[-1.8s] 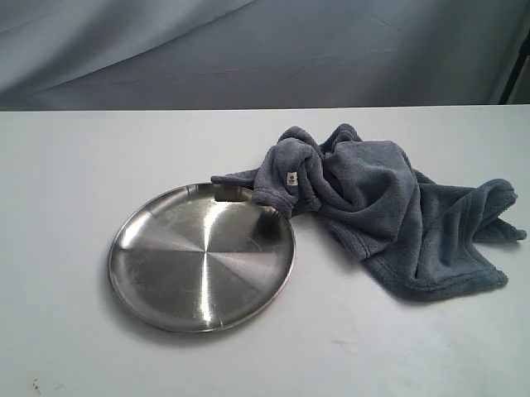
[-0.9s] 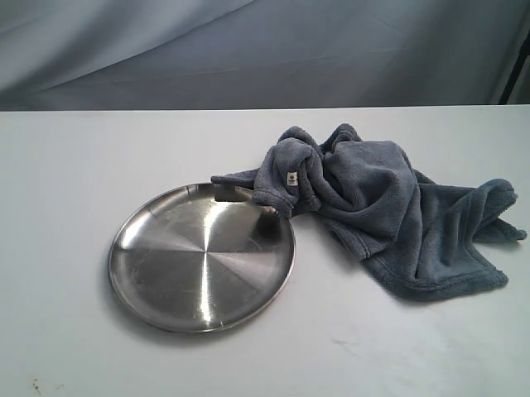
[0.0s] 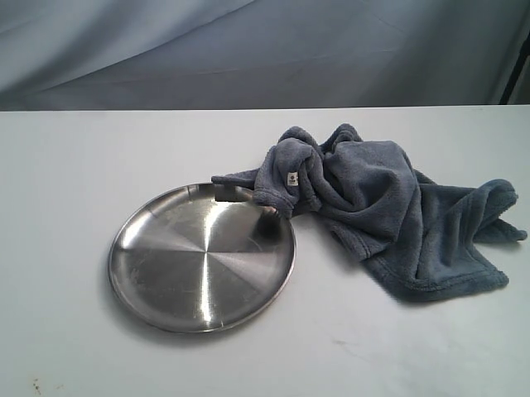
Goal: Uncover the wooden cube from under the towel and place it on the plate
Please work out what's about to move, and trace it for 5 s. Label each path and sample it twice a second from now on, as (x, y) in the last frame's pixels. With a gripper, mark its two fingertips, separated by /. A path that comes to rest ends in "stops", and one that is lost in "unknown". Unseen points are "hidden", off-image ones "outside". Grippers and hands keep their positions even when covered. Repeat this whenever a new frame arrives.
robot's right gripper: outside (502, 235)/(502, 235) (456, 247)/(456, 247) (385, 264)/(385, 264) (357, 247)/(357, 247) (318, 176)/(318, 176) (318, 135)/(318, 135) (402, 112)/(402, 112) (432, 151)/(432, 151) (450, 158)/(450, 158) (432, 167)/(432, 167)

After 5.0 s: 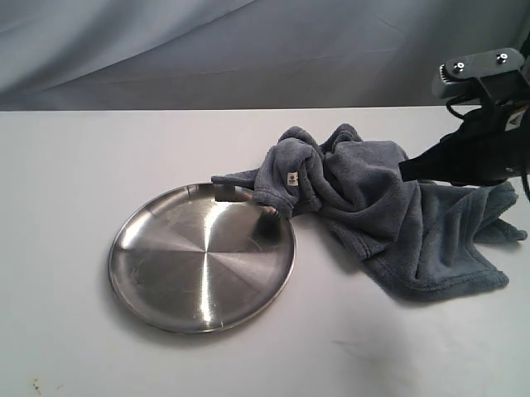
grey-blue towel: (383, 210) (383, 210) (383, 210) (383, 210) (383, 210) (384, 210) (382, 204) (372, 197) (365, 204) (363, 215) (364, 217)
robot's right gripper: (432, 167)/(432, 167) (424, 161)/(424, 161) (458, 165)/(467, 165) (429, 189)/(469, 188) (428, 213)/(459, 213) (443, 210)/(445, 210) (439, 173)/(440, 173) (426, 111)/(427, 111) (357, 181)/(357, 181) (349, 232)/(353, 228) (321, 212)/(363, 185)

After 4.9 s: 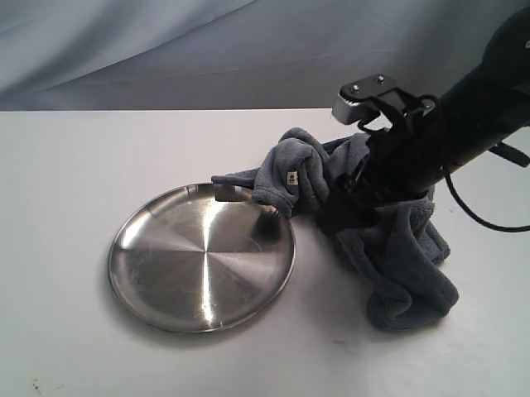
grey-blue towel: (364, 217) (364, 217) (364, 217) (366, 215) (367, 213) (356, 215) (351, 225) (350, 233) (350, 237) stops
wooden cube: hidden hidden hidden hidden hidden (374, 184) hidden (363, 184) stops
robot's right gripper: (324, 227)/(361, 201) (358, 143)/(417, 127) (392, 165)/(451, 161) (394, 183)/(432, 182) (414, 168)/(417, 168) (368, 142)/(371, 142) (326, 187)/(329, 186) (321, 276)/(323, 275) (327, 287)/(329, 286) (311, 296)/(338, 283) (290, 253)/(319, 239)

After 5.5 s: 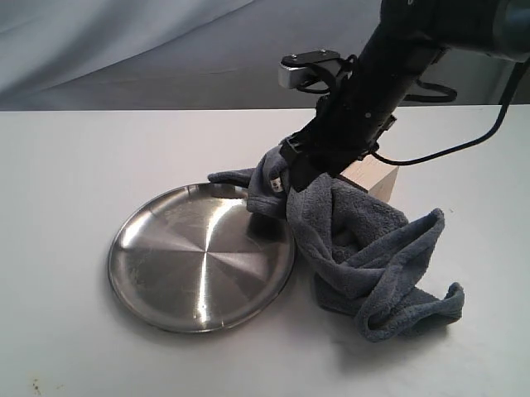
grey-blue towel: (351, 238) (351, 238) (352, 239) (352, 242) (342, 237) (329, 218) (396, 219) (464, 219) (502, 226) (486, 239) (480, 241)
robot's right gripper: (296, 185)/(328, 172) (310, 190)/(340, 178) (323, 241)/(352, 227) (341, 253)/(350, 248) (306, 224)/(314, 221) (297, 151)/(305, 148) (359, 25)/(369, 22) outside outside (468, 230)/(476, 231) (446, 198)/(497, 202)

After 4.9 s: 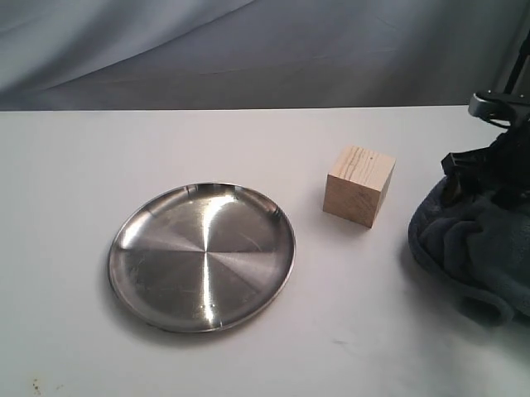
robot's right gripper: (446, 204)/(494, 208) (449, 161)/(515, 161) (376, 141)/(431, 110) (356, 176)/(397, 133) (344, 171)/(375, 133) (346, 184)/(371, 146) (348, 203)/(370, 166) (348, 205)/(369, 168) (346, 203)/(368, 166) (342, 203)/(365, 166) (346, 199)/(364, 170)

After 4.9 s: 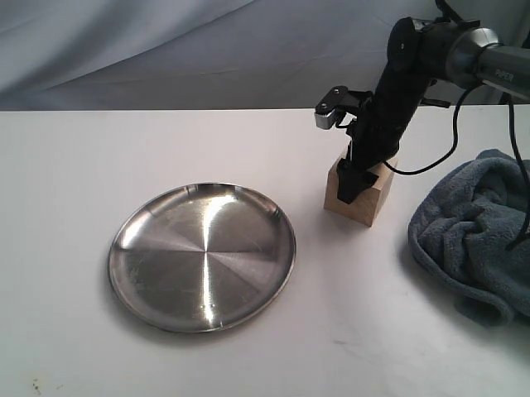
wooden cube: (361, 184) (366, 181) (357, 169) (339, 161) (290, 176) (260, 193) (242, 210) (224, 227) (233, 231) stops
robot's right gripper: (345, 199)/(363, 170) (346, 196)/(367, 168) (347, 177)/(370, 147) (317, 176)/(340, 144) (269, 193)/(291, 158) (215, 224)/(235, 181) (202, 233)/(221, 188) (208, 249)/(225, 205) (217, 253)/(236, 210) (213, 257)/(233, 211) (210, 258)/(233, 204)

